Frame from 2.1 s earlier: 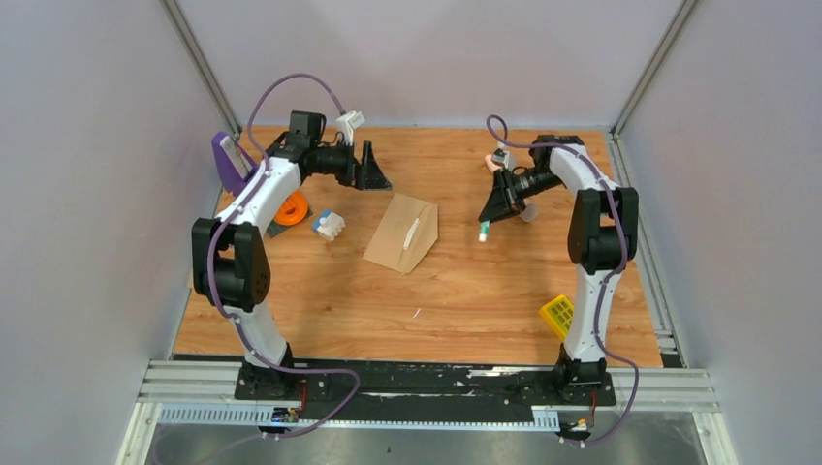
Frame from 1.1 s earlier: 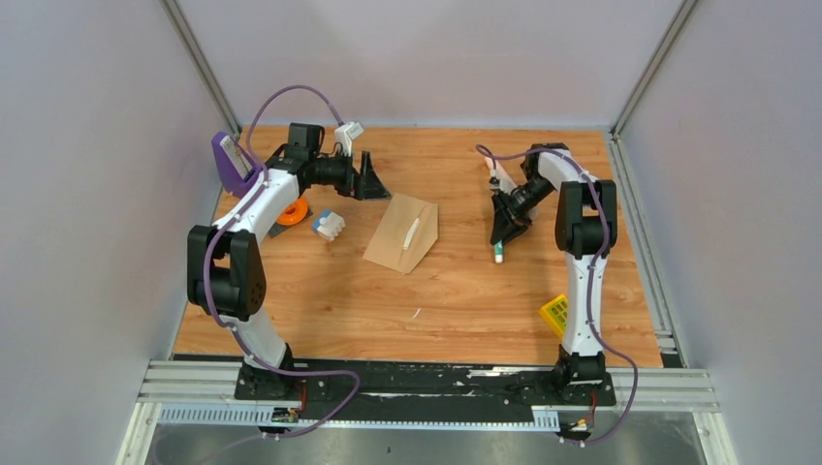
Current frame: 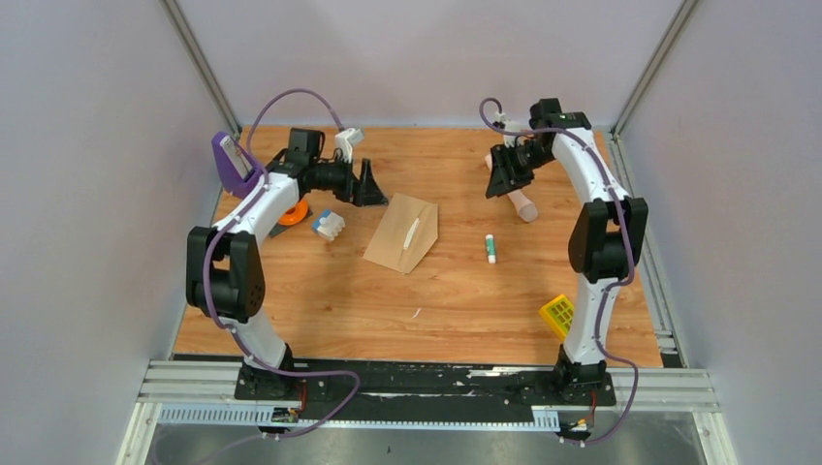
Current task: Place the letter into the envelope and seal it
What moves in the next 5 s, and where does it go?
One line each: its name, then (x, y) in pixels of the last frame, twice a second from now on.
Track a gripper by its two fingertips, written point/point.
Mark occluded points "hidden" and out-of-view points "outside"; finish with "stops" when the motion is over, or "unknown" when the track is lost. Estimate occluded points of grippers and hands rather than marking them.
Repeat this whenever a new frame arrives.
robot's left gripper: (370, 195)/(387, 202) (370, 228)/(384, 229) (379, 233)/(387, 232) stops
robot's right gripper: (487, 197)/(495, 196) (454, 223)/(455, 223) (448, 227)/(449, 228) (439, 234)/(440, 234) (427, 225)/(429, 226) (434, 224)/(435, 225) (456, 240)/(457, 241) (440, 244)/(441, 245) (427, 237)/(428, 237) (417, 236)/(418, 236) (410, 238)/(411, 239)

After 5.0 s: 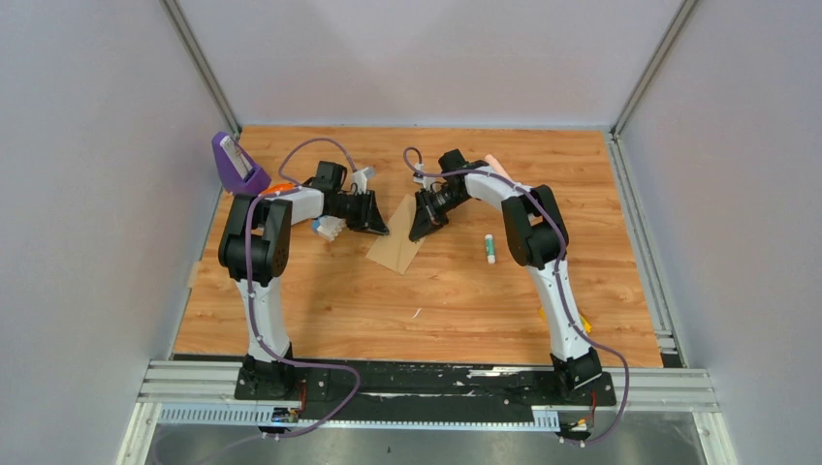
robot's left gripper: (385, 233)/(389, 232) (385, 233)/(389, 232) (385, 233)/(389, 232) (385, 232)/(389, 232) (385, 232)/(393, 231) (390, 222)/(400, 222) (408, 221)/(416, 224) (416, 236)/(421, 237) (411, 245)/(411, 245) stops

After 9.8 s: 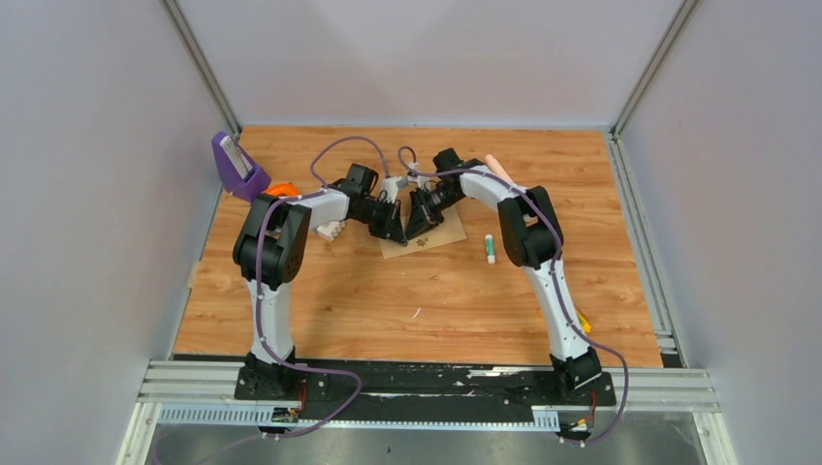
robot's left gripper: (405, 243)/(405, 243) (405, 243)/(405, 243) (405, 243)/(405, 243) (405, 243)/(405, 243) (405, 243)/(405, 243) (404, 242)/(408, 243) (395, 224)/(405, 227) (394, 220)/(404, 224) (394, 222)/(404, 225) (403, 230)/(411, 233) (410, 245)/(412, 246)
robot's right gripper: (408, 237)/(409, 237) (417, 231)/(418, 231) (422, 226)/(423, 226) (429, 215)/(430, 215) (418, 218)/(419, 218) (420, 241)/(421, 242) (421, 226)/(421, 226) (417, 232)/(418, 232) stops

